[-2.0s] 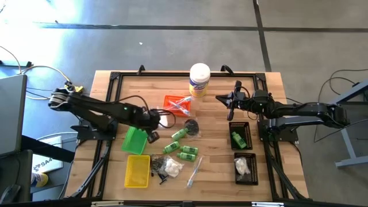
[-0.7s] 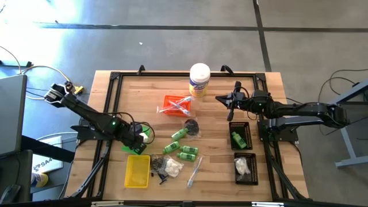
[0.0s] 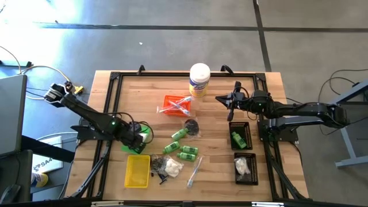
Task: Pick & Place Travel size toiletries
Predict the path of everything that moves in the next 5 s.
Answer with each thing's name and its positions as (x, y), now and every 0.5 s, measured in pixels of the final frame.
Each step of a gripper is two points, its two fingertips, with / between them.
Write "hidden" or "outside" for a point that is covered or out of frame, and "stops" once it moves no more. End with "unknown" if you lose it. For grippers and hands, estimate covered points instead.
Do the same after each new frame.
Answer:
green plastic basket: (136, 140) (136, 140) (136, 140) (138, 140) (141, 140) stops
robot's left gripper: (134, 143)/(138, 145) (129, 137)/(133, 139) (126, 132)/(126, 132) (123, 134)/(123, 134) (130, 143)/(130, 143) (127, 135)/(127, 135) (149, 131)/(149, 131) (151, 133)/(151, 133) (146, 137)/(147, 138) (146, 131)/(149, 138) (144, 139)/(147, 145)

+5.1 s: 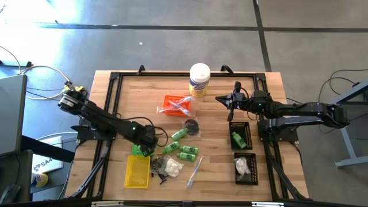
clear bag of white cotton: hidden hidden hidden hidden (153, 117) (164, 112) (174, 108) (178, 106) (178, 106) (178, 107) (183, 109)
robot's left gripper: (143, 139)/(147, 145) (144, 142)/(145, 144) (143, 142)/(143, 142) (146, 126)/(146, 126) (156, 117)/(156, 117) (163, 106)/(163, 106) (174, 105)/(174, 105) (176, 105)/(176, 105) stops
robot's right gripper: (215, 98)/(215, 98) (215, 98)/(215, 98) (215, 98)/(215, 98) (215, 98)/(215, 98) (214, 103)/(214, 102) (211, 109)/(211, 109) (201, 115)/(202, 106) (184, 116)/(186, 106) (177, 114)/(179, 106) (179, 109)/(179, 108) (179, 110)/(179, 110)

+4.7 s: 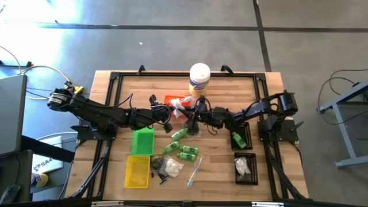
clear bag of white cotton: (178, 108) (186, 110) (194, 112) (209, 129) (229, 155) (242, 171) (246, 174) stops
robot's left gripper: (177, 106)/(177, 106) (174, 102)/(177, 108) (168, 103)/(171, 109) (167, 105)/(169, 111) (167, 104)/(169, 111) (167, 104)/(169, 111) (167, 104)/(169, 110) (167, 104)/(169, 110) (167, 104)/(169, 110) (167, 105)/(169, 111) (169, 113)/(171, 119)
robot's right gripper: (179, 110)/(179, 109) (181, 108)/(181, 108) (193, 108)/(193, 108) (213, 130)/(213, 130) (231, 155)/(231, 155) (246, 174)/(247, 174) (247, 175)/(250, 173) (248, 174)/(252, 171) (237, 153)/(239, 151) (226, 135)/(227, 131) (215, 123)/(217, 118)

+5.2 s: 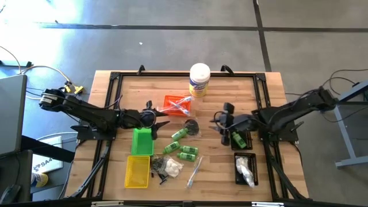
robot's left gripper: (169, 115)/(170, 121) (169, 116)/(170, 122) (169, 116)/(170, 122) (168, 117)/(169, 123) (170, 118)/(171, 124) (170, 118)/(171, 124) (169, 118)/(172, 128) (173, 120)/(177, 129) (175, 123)/(179, 132) (178, 125)/(182, 134) (178, 129)/(182, 138)
robot's right gripper: (210, 126)/(210, 122) (204, 114)/(204, 114) (204, 109)/(204, 109) (203, 113)/(203, 113) (204, 112)/(204, 112) (204, 112)/(204, 112) (204, 112)/(204, 112) stops

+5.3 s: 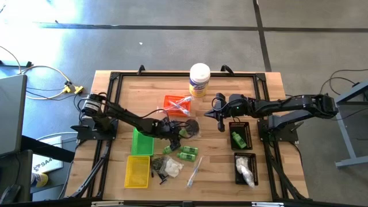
small green bottle: (180, 134) (180, 131) (179, 128) (179, 124) (180, 119) (178, 117) (175, 121) (172, 124) stops
robot's left gripper: (176, 130)/(180, 139) (176, 131)/(179, 138) (177, 132)/(179, 137) (178, 119)/(180, 124) (181, 105)/(183, 111) (177, 119)/(178, 125) (175, 119)/(175, 126) (175, 122)/(175, 129) stops
robot's right gripper: (204, 115)/(204, 115) (204, 115)/(204, 115) (204, 115)/(204, 115) (207, 118)/(207, 118) (209, 122)/(209, 122) (210, 124)/(210, 124) (198, 124)/(198, 124) (189, 121)/(189, 121) (186, 125)/(186, 117) (185, 128)/(185, 116) (175, 130)/(175, 118)

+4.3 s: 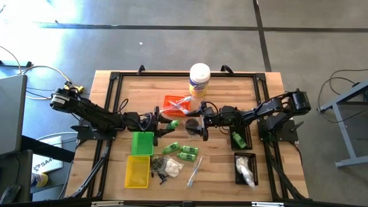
small green bottle: (172, 125) (173, 125) (174, 125) (174, 125) (174, 125) (174, 124) (174, 124) (174, 125) (175, 125) (180, 124) (202, 121)
robot's left gripper: (175, 123)/(175, 130) (177, 123)/(176, 129) (177, 123)/(177, 130) (177, 123)/(177, 129) (177, 123)/(177, 130) (177, 123)/(177, 129) (177, 121)/(177, 129) (177, 120)/(177, 130) (177, 119)/(177, 130) (170, 117)/(171, 128) (170, 117)/(170, 128)
robot's right gripper: (186, 127)/(186, 116) (179, 130)/(178, 119) (174, 130)/(174, 118) (175, 130)/(174, 119) (174, 129)/(174, 120) (174, 128)/(174, 121) (174, 128)/(174, 121) (175, 128)/(174, 122) (175, 128)/(174, 122) (178, 125)/(178, 119) (201, 122)/(200, 117)

